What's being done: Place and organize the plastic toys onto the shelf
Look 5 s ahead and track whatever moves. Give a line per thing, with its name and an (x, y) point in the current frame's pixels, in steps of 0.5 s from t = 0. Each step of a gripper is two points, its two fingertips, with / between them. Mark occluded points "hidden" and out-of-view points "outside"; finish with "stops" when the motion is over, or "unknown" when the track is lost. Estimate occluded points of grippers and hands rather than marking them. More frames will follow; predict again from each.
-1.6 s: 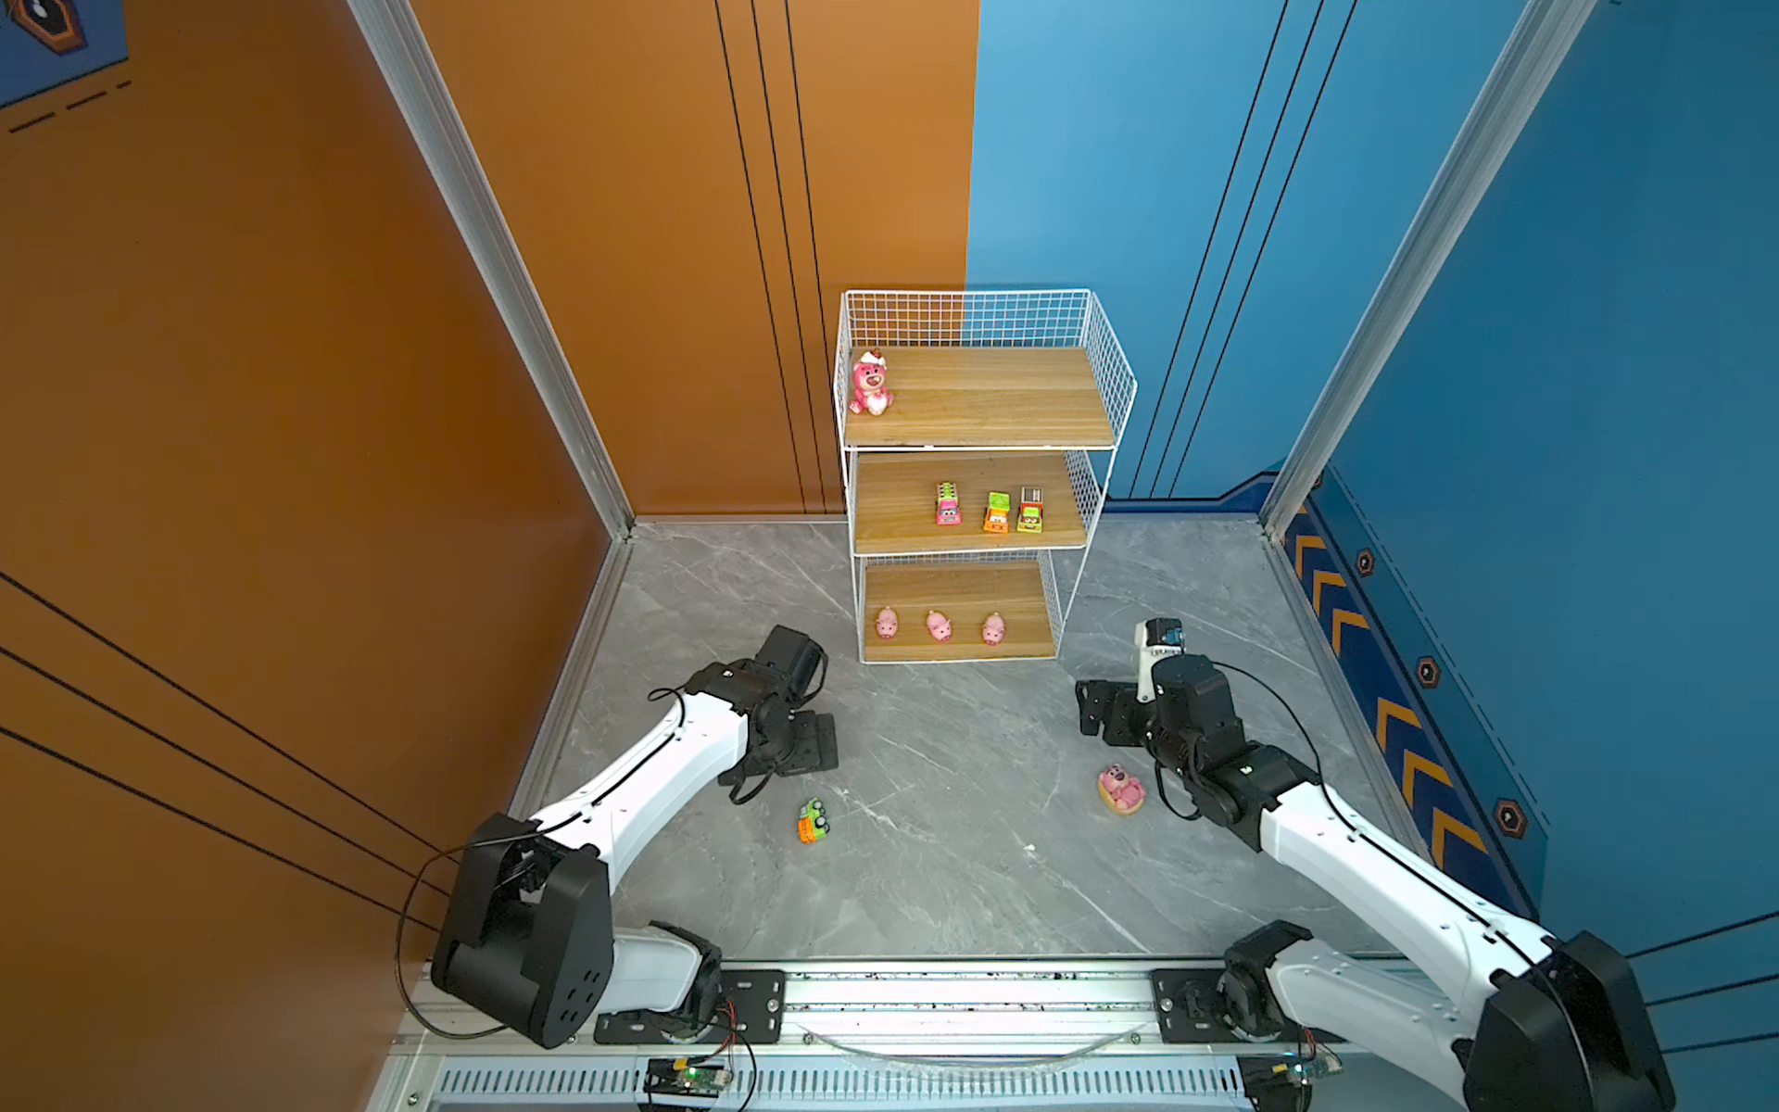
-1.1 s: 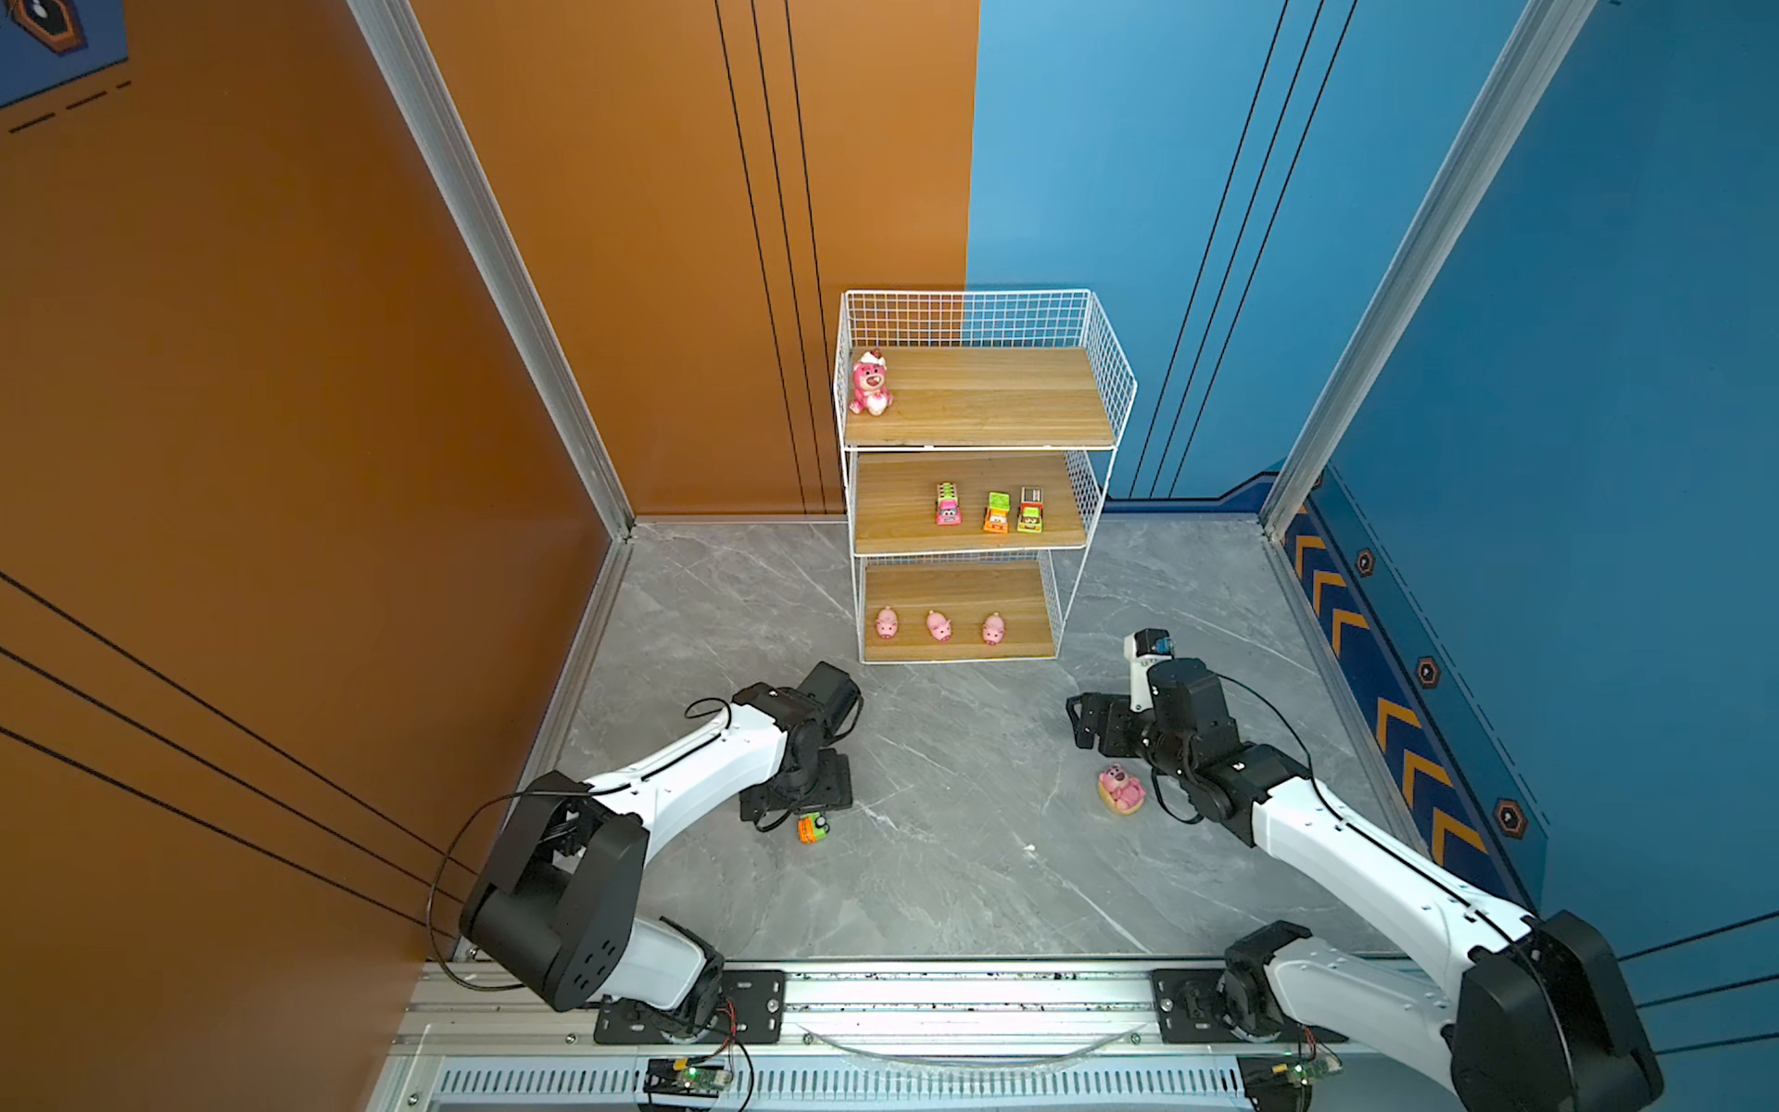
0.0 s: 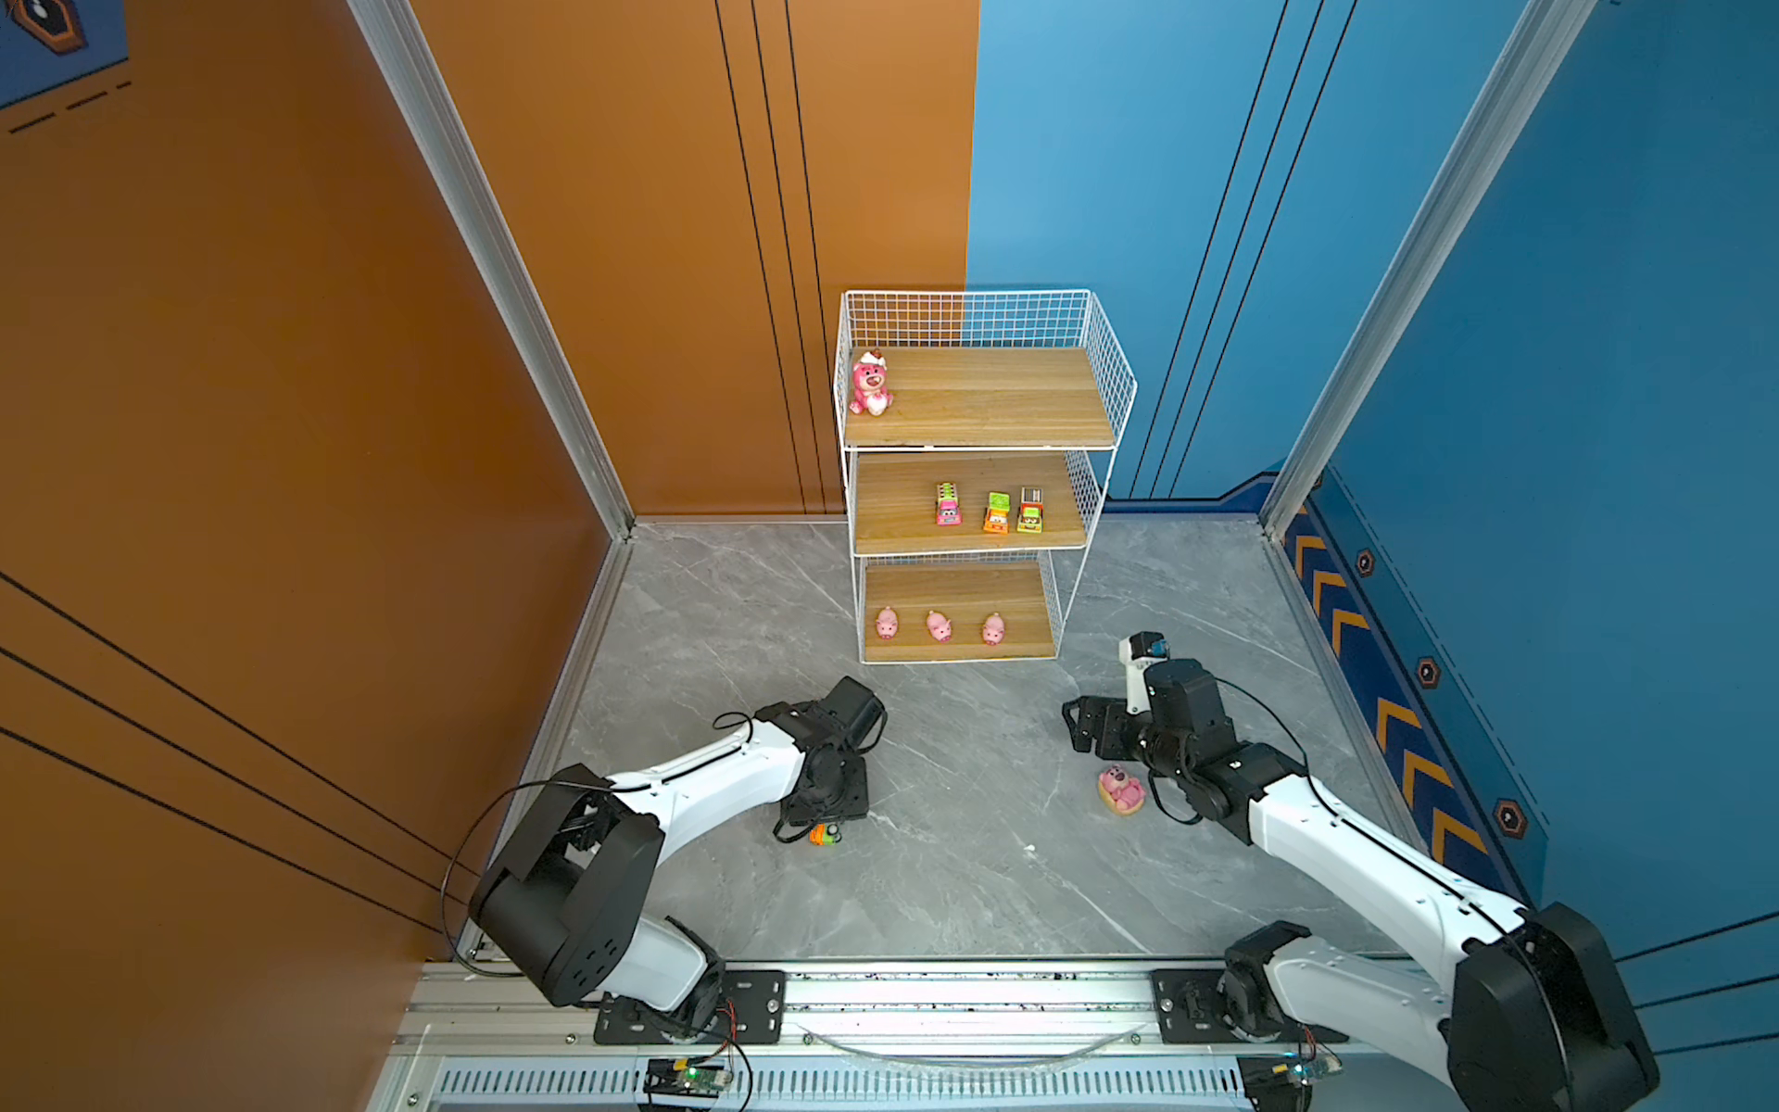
orange and green toy truck: (823, 826) (831, 828) (839, 830) (849, 830) (870, 825) (891, 820) (903, 817) (903, 817) (903, 817) (903, 817) (912, 800)
robot's left gripper: (822, 810)/(855, 805) (884, 791)/(914, 792) (842, 766)/(896, 755) (807, 829)/(860, 803) (837, 832)/(886, 809) (907, 785)/(941, 786) (920, 751)/(963, 758) (835, 755)/(886, 743) (759, 808)/(815, 784) (743, 809)/(800, 781) (738, 801)/(795, 771)
robot's right gripper: (1065, 710)/(1121, 713) (1070, 710)/(1127, 713) (1033, 734)/(1086, 721) (978, 763)/(1026, 736) (993, 761)/(1042, 736) (1053, 712)/(1106, 709) (1075, 691)/(1130, 701) (978, 762)/(1033, 753) (930, 800)/(978, 783) (904, 827)/(945, 802) (890, 829)/(912, 812)

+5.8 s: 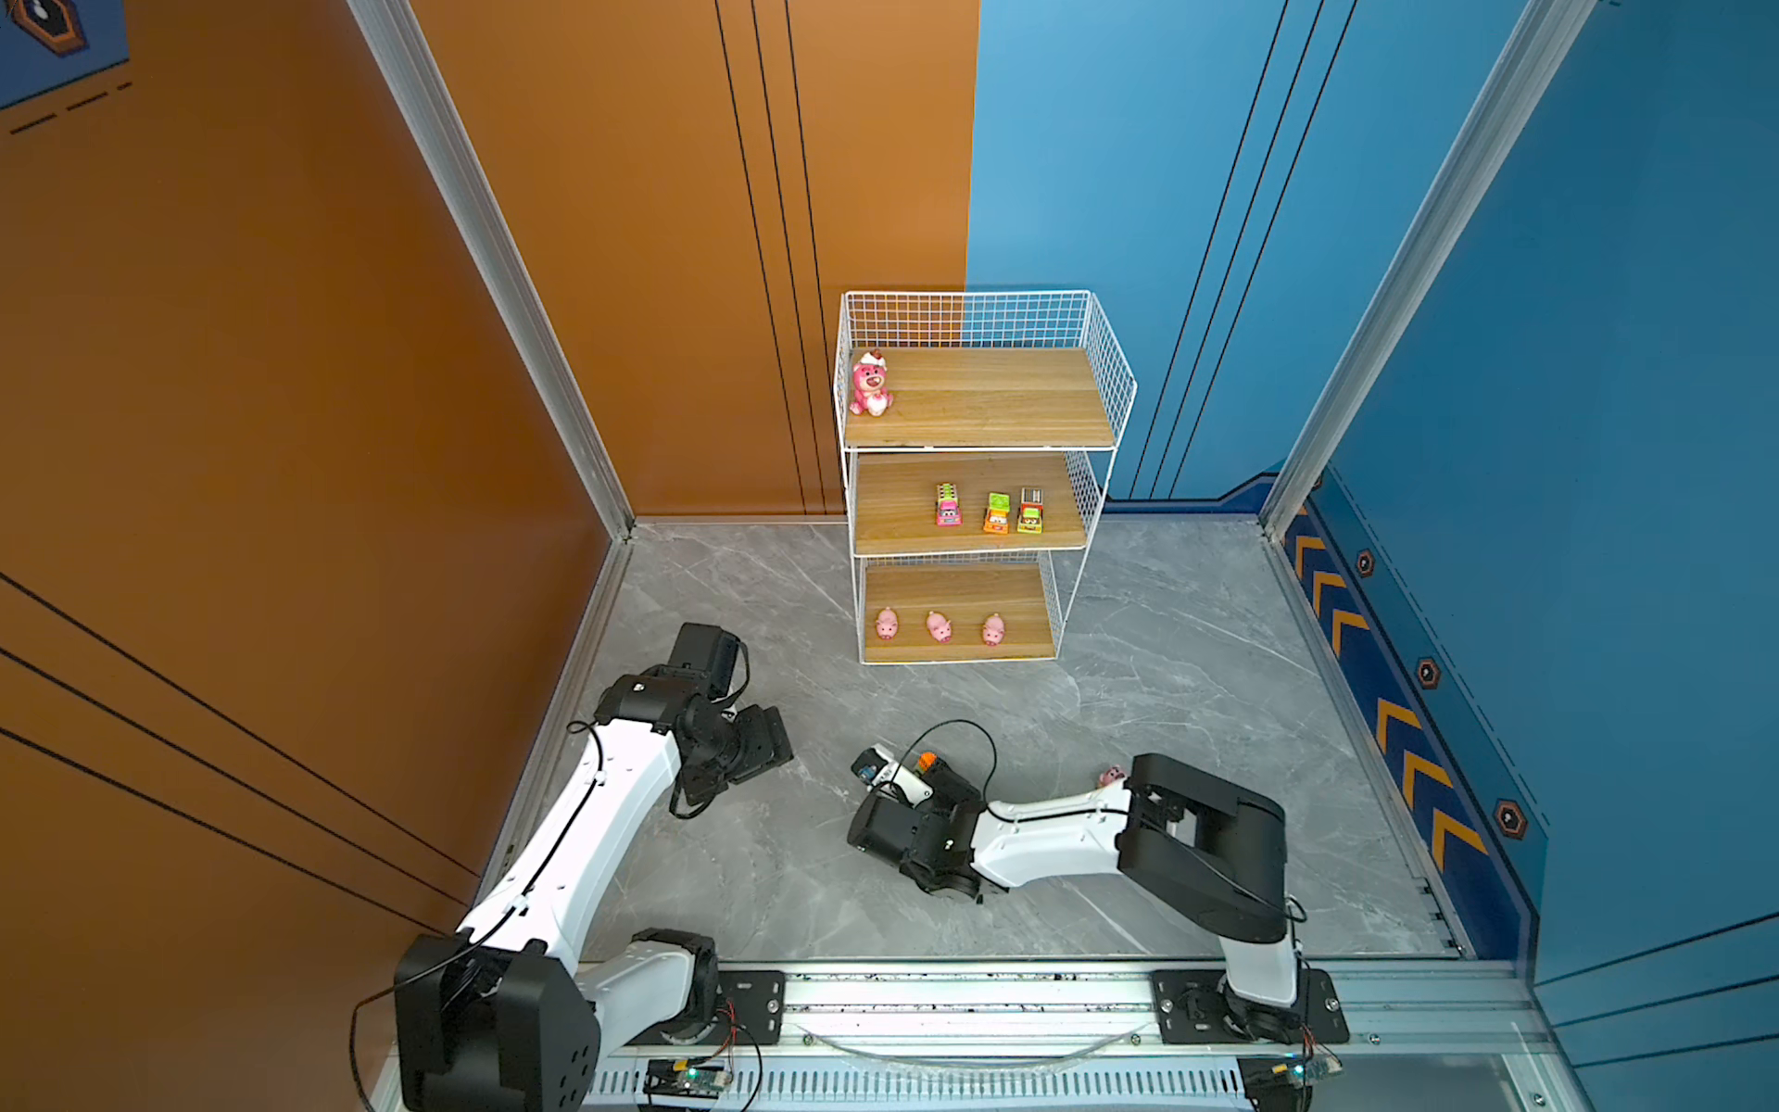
orange and green toy truck: (926, 773) (915, 790) hidden hidden hidden hidden hidden (898, 753) (911, 626) hidden hidden
robot's left gripper: (730, 779)/(787, 750) (725, 770)/(781, 740) (727, 767)/(782, 738) (764, 733)/(834, 729) (767, 722)/(837, 724) (765, 720)/(834, 720) (763, 718)/(832, 716) (763, 717)/(830, 713) stops
robot's right gripper: (926, 780)/(940, 764) (878, 811)/(900, 777) (888, 778)/(930, 741) (895, 773)/(943, 764) (878, 778)/(917, 778) (892, 790)/(918, 789) (898, 789)/(916, 786) (890, 760)/(908, 756) (905, 627)/(924, 624) (888, 563)/(907, 561) (890, 519)/(909, 518)

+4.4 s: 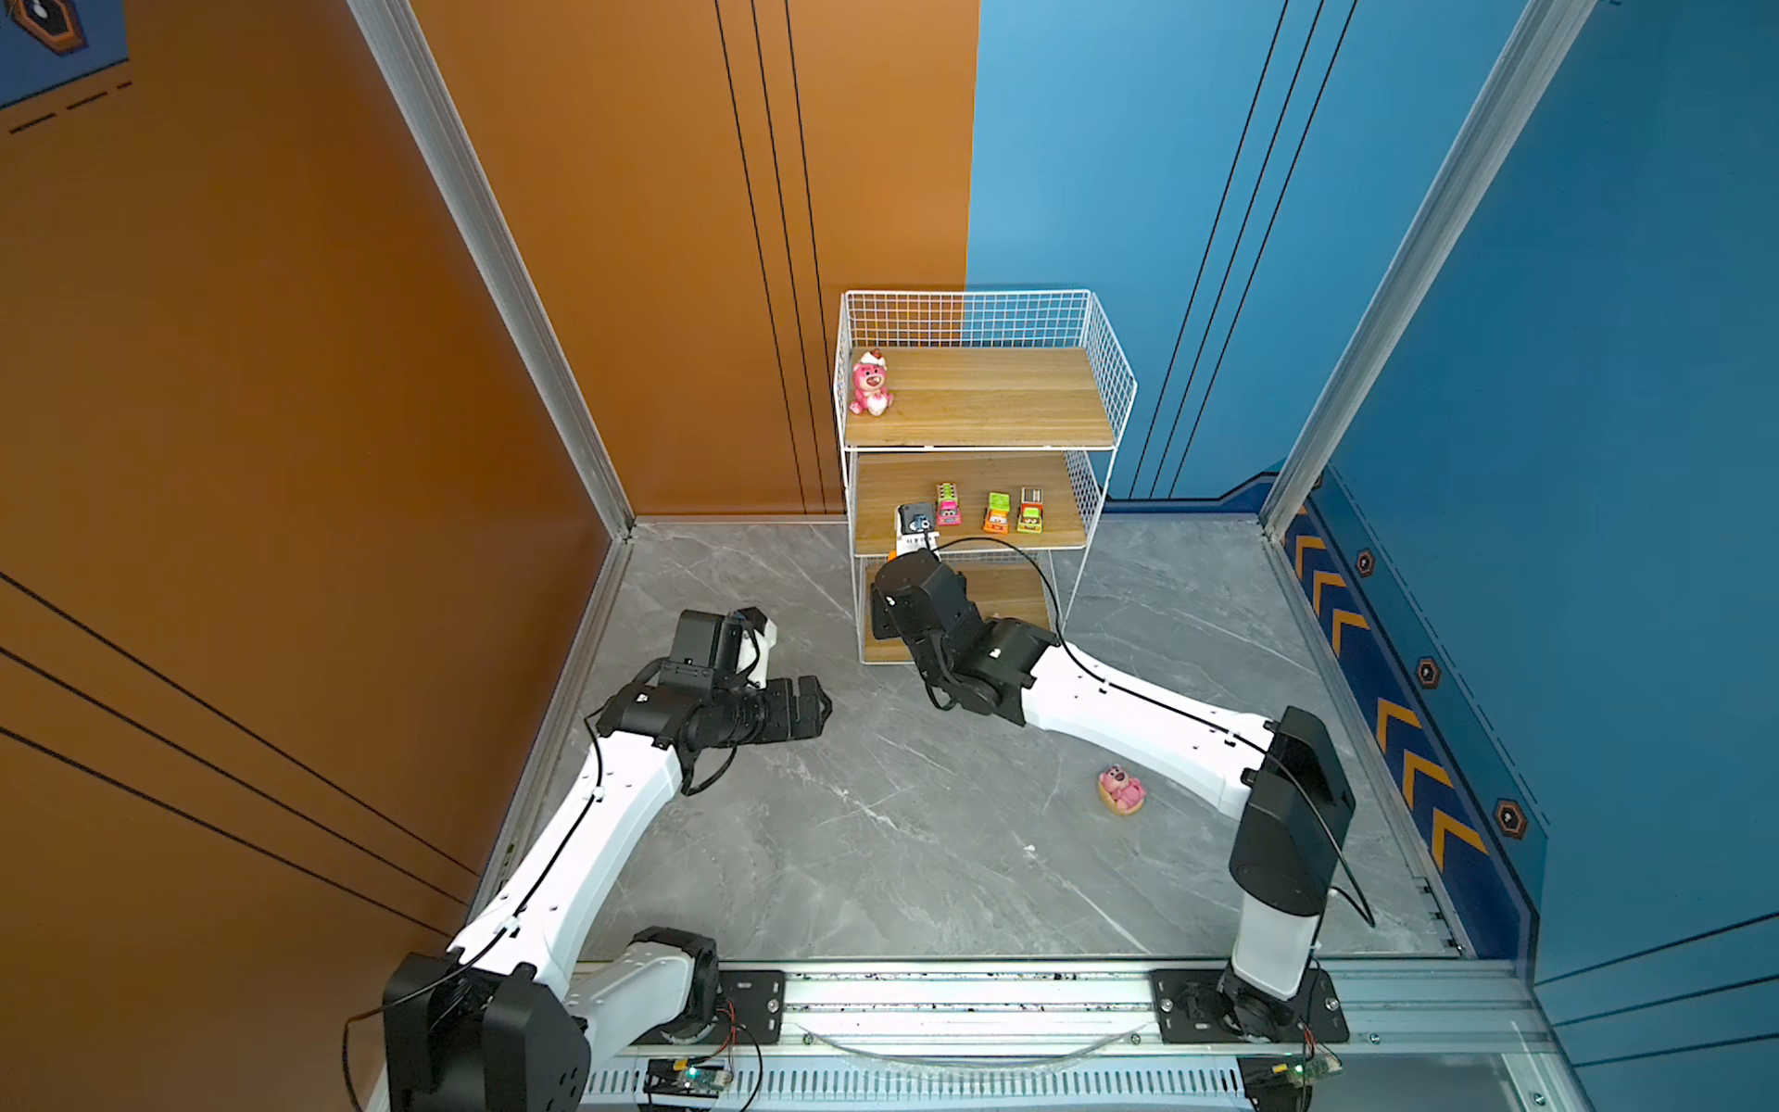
robot's right gripper: (889, 568)/(908, 566) (890, 524)/(909, 523) (881, 513)/(899, 512) (876, 507)/(894, 506) (875, 505)/(893, 504) (877, 503)/(895, 501) (876, 493)/(894, 491) (879, 488)/(898, 487) (882, 490)/(912, 488) (874, 494)/(918, 491) (879, 508)/(934, 503)

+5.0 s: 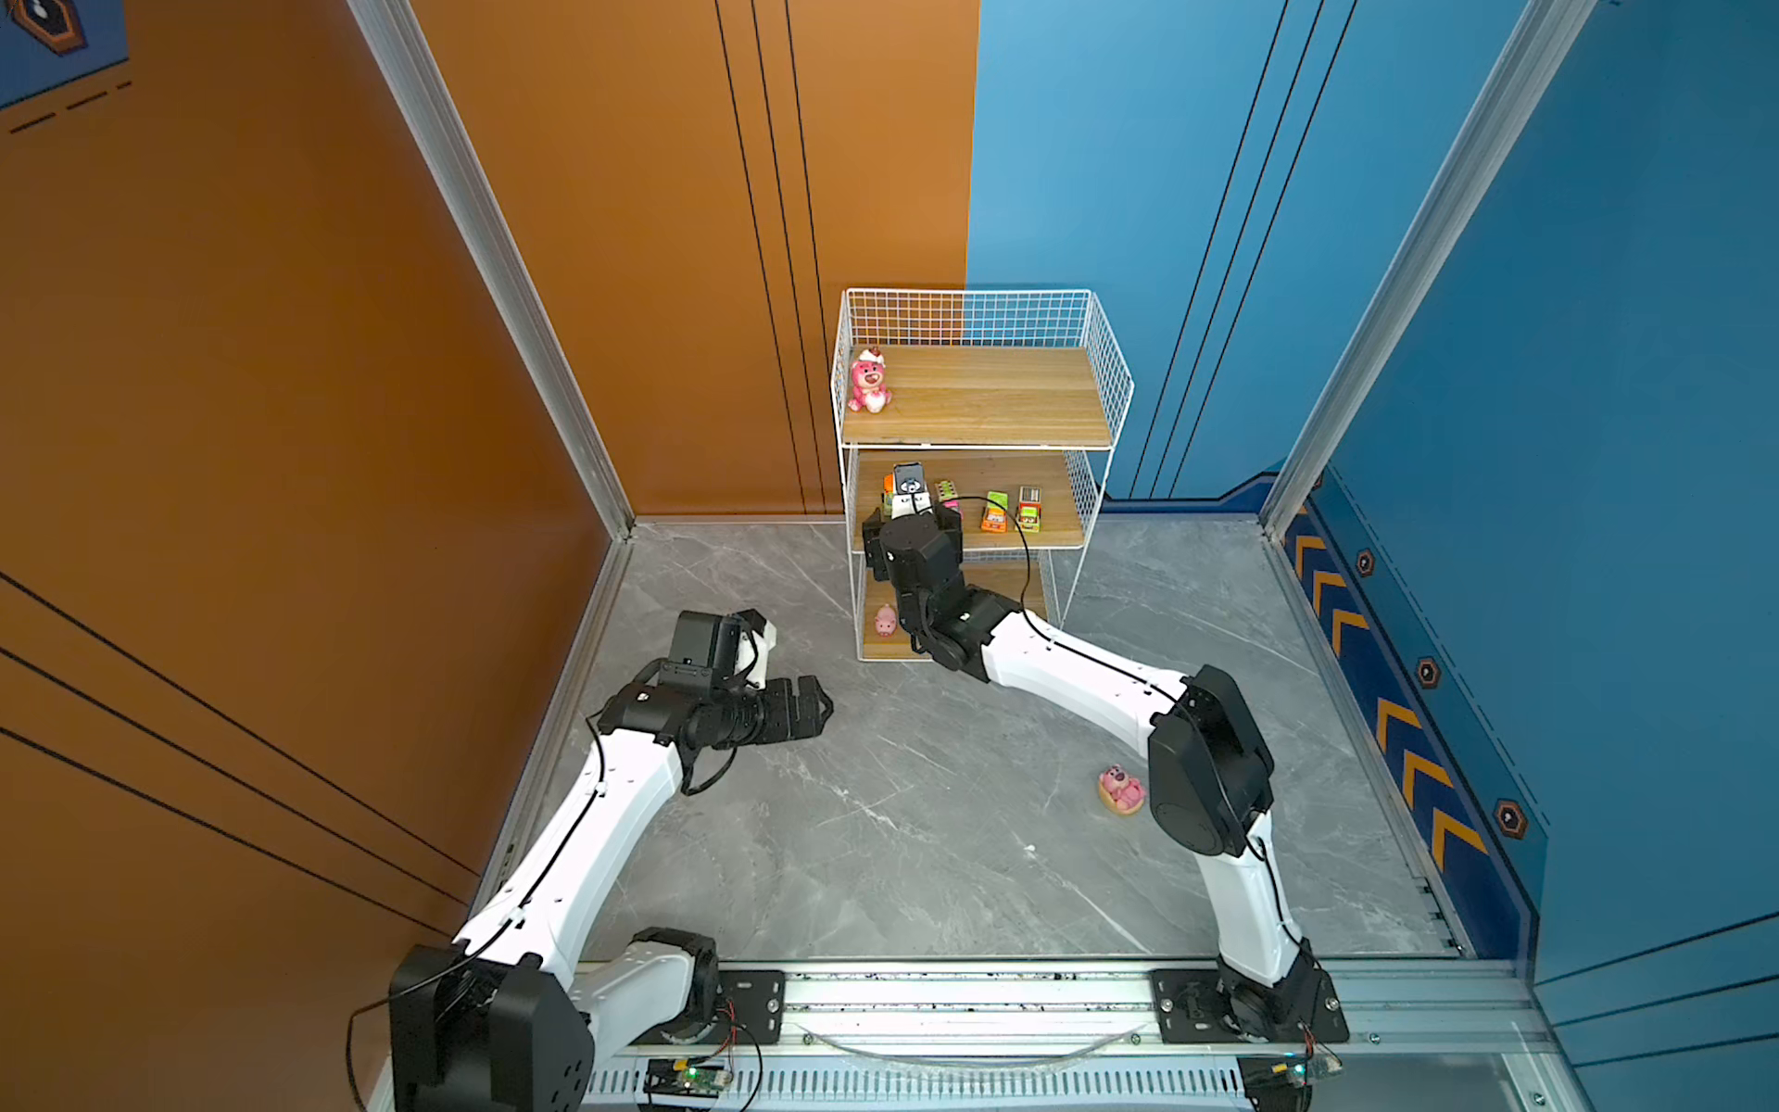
robot's left gripper: (766, 716)/(830, 705) (766, 715)/(830, 705) (766, 715)/(830, 705) (770, 716)/(834, 707) (799, 724)/(865, 731) (760, 690)/(829, 688) (680, 625)/(751, 603) (686, 650)/(753, 626) (706, 656)/(772, 636) stops
robot's right gripper: (879, 510)/(934, 504) (881, 531)/(942, 523) (906, 564)/(973, 553) (994, 649)/(1056, 650) (1108, 732)/(1168, 754) (1105, 773)/(1161, 798) (1040, 778)/(1092, 799) (1043, 771)/(1099, 784) (1035, 770)/(1091, 789) (1023, 754)/(1059, 762) (945, 779)/(979, 767)

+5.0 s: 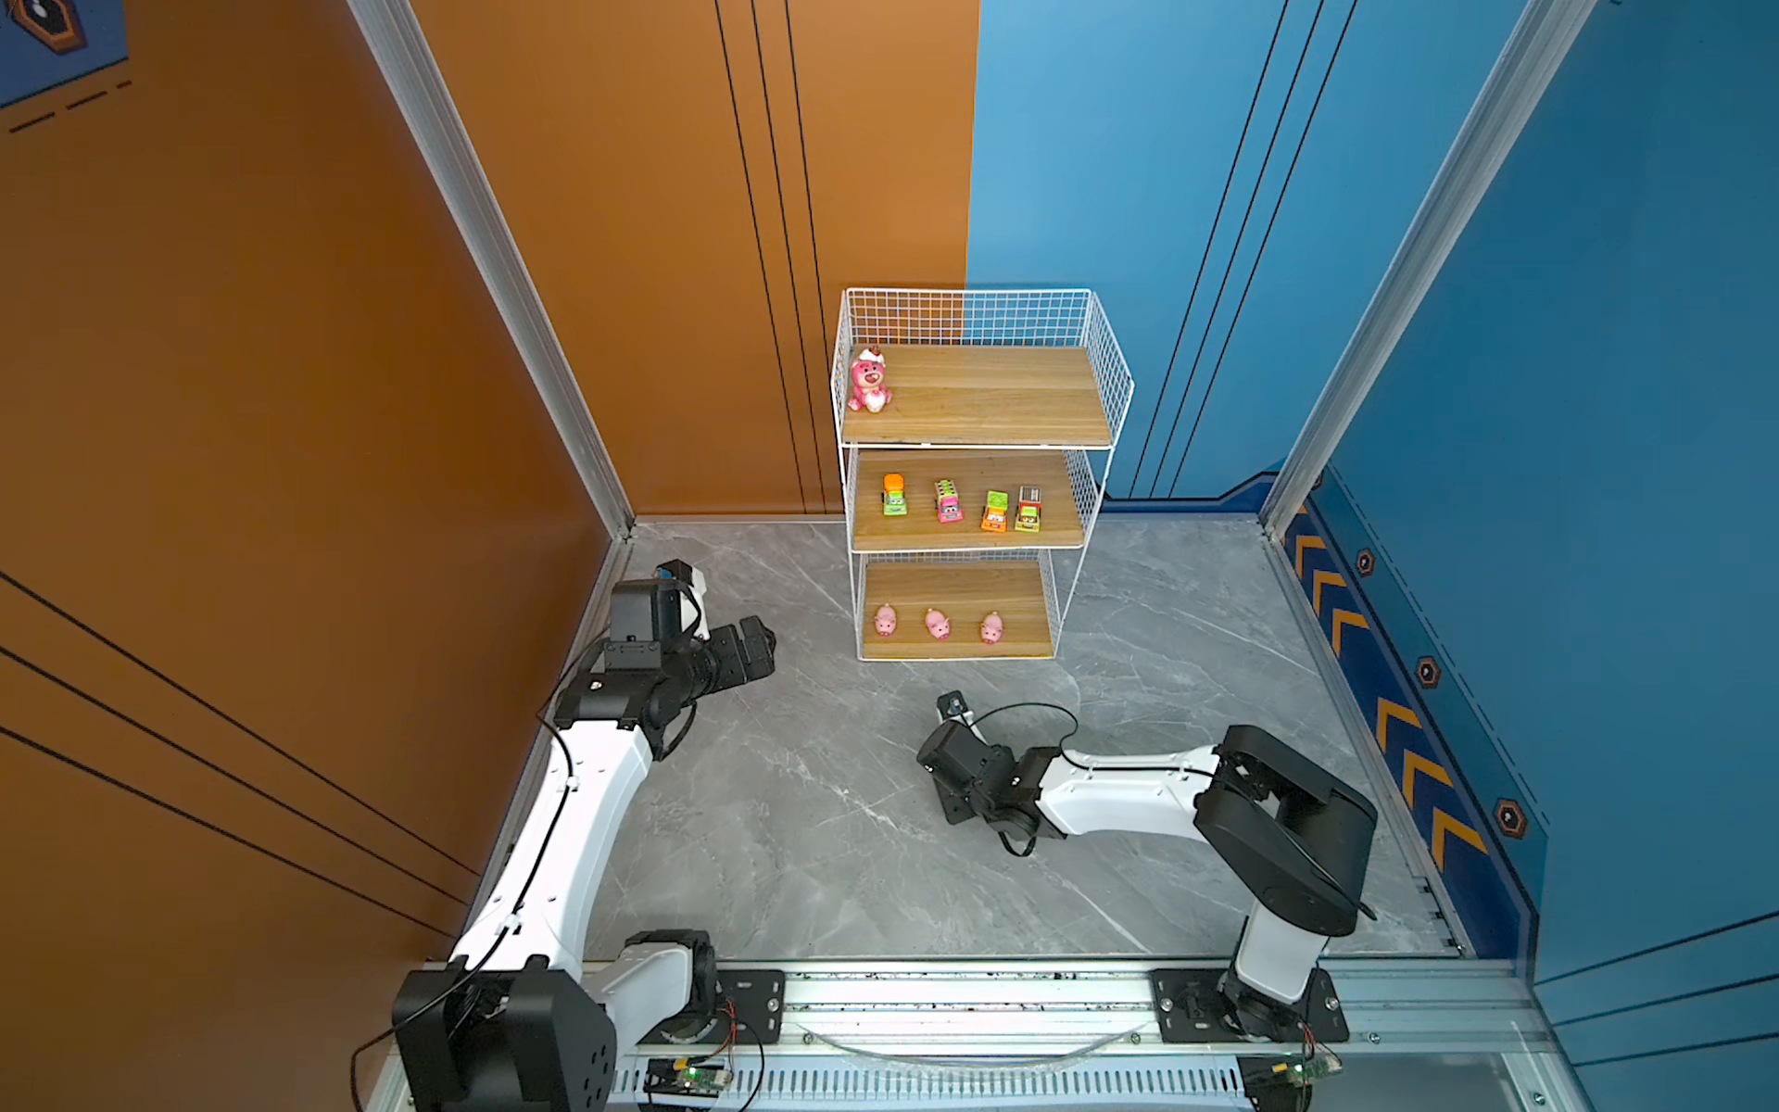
pink cake-shaped toy: hidden (962, 770) (962, 773) (965, 764) (970, 676) (984, 562) (998, 448) (998, 400) (1006, 373) stops
robot's left gripper: (707, 656)/(773, 637) (713, 655)/(779, 637) (725, 655)/(791, 640) (723, 657)/(789, 642) (728, 658)/(794, 643) (749, 650)/(816, 644) (776, 625)/(846, 633) (801, 644)/(866, 661) (811, 646)/(875, 664) stops
robot's right gripper: (944, 780)/(978, 767) (940, 790)/(988, 764) (940, 783)/(989, 762) (950, 771)/(982, 759) (945, 684)/(983, 668) (994, 526)/(1039, 515) (977, 443)/(1023, 434) (974, 408)/(1021, 400) (983, 380)/(1030, 375) stops

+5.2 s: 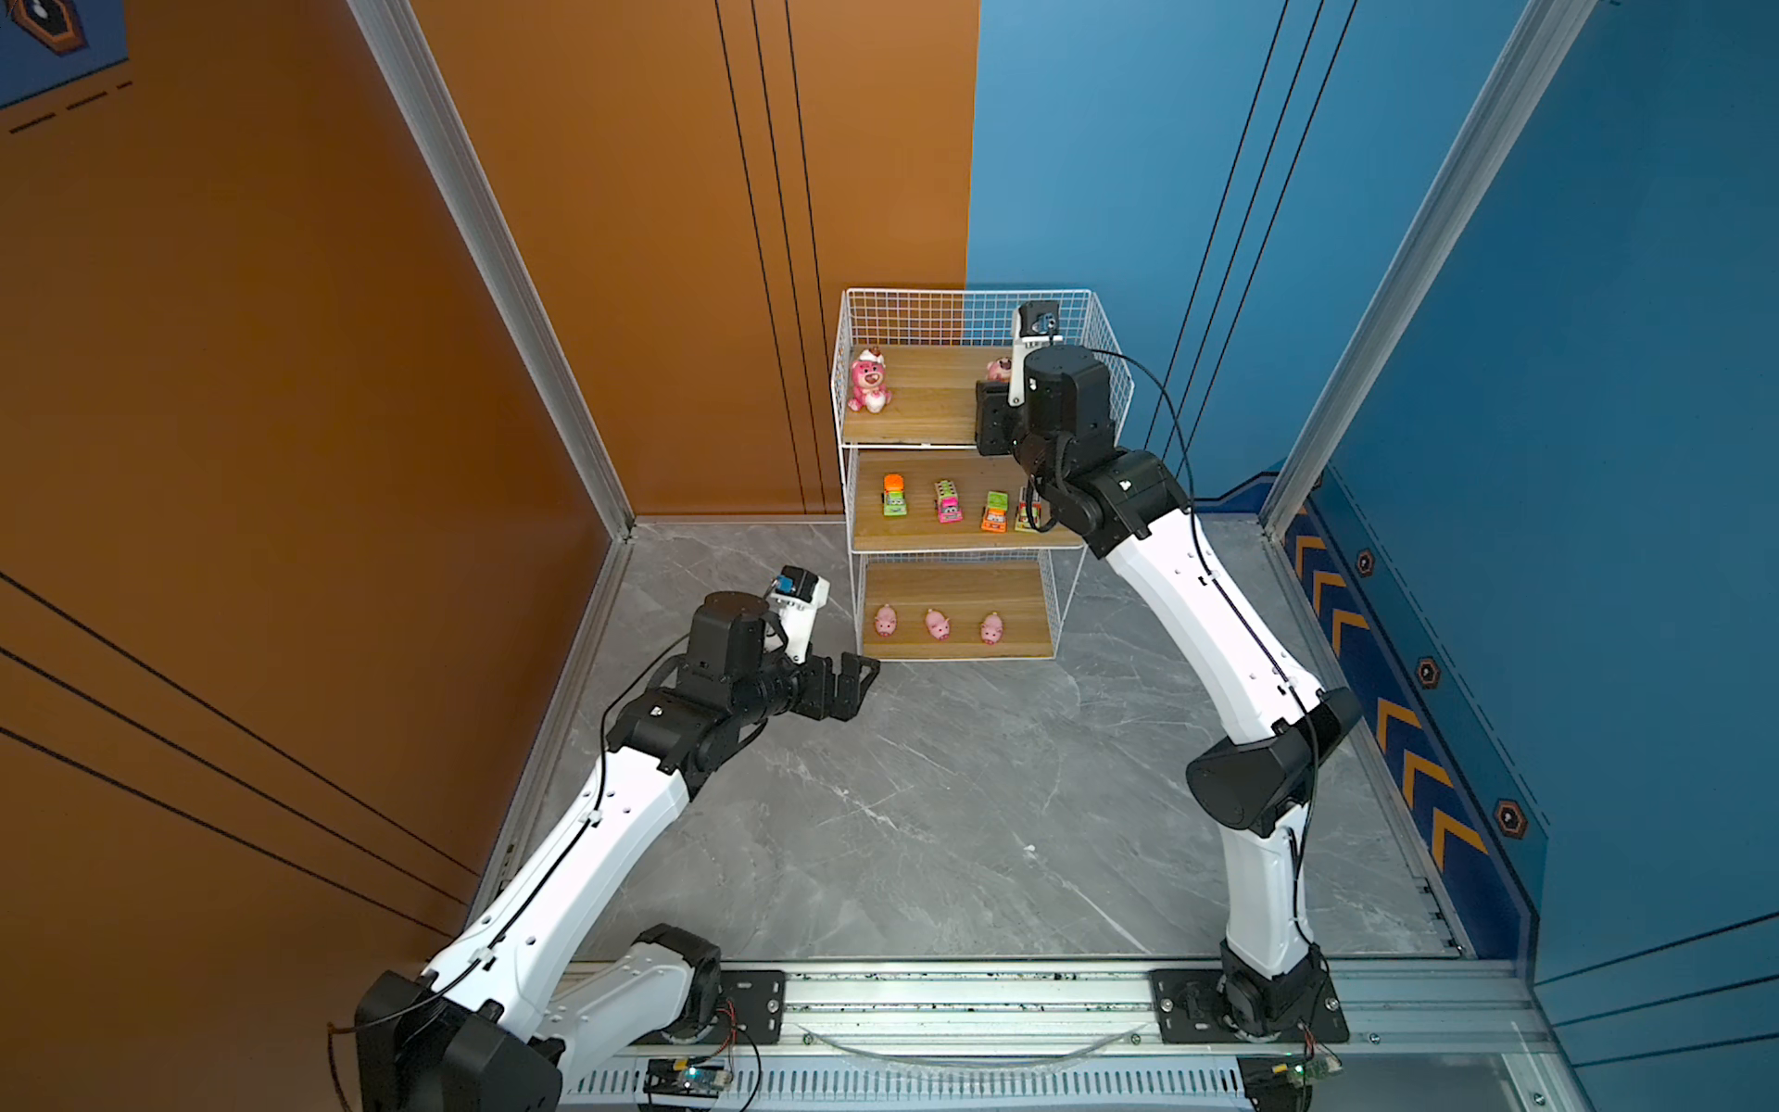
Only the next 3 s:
robot's left gripper: (817, 648)/(880, 666) (817, 649)/(880, 667) (817, 649)/(880, 666) (817, 649)/(880, 666) (777, 648)/(844, 657) (655, 658)/(728, 634) (661, 685)/(731, 669)
robot's right gripper: (982, 385)/(1026, 383) (979, 382)/(1030, 380) (969, 379)/(1039, 376) (986, 361)/(1070, 356) (1082, 424)/(1177, 420) (1199, 636)/(1283, 651) (1185, 684)/(1257, 703)

